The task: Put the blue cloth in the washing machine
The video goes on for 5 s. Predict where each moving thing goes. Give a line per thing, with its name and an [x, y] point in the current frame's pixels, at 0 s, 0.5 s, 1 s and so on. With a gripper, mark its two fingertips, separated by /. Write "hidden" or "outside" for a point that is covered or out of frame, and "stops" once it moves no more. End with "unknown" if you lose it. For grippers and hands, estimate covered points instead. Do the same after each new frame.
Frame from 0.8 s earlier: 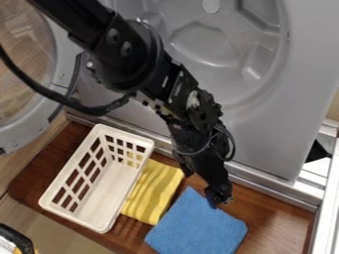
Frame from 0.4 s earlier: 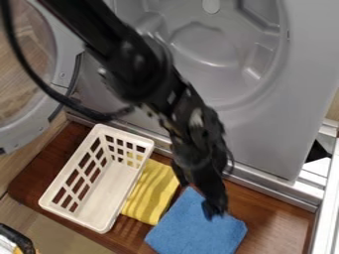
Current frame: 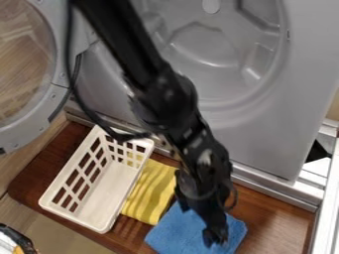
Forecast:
blue cloth: [197, 230] [197, 231] [197, 232] [192, 234] [199, 221] [202, 165] [191, 104] [190, 86] [194, 81] [198, 78] [199, 81]
black robot gripper: [184, 211]/[208, 246] [186, 220]/[208, 250] [190, 227]/[206, 247] [194, 239]/[198, 243] [200, 222]/[204, 225] [202, 164]/[206, 166] [189, 106]/[192, 107] [188, 85]/[193, 87] [189, 81]/[202, 88] [188, 78]/[209, 89] [183, 76]/[211, 92]

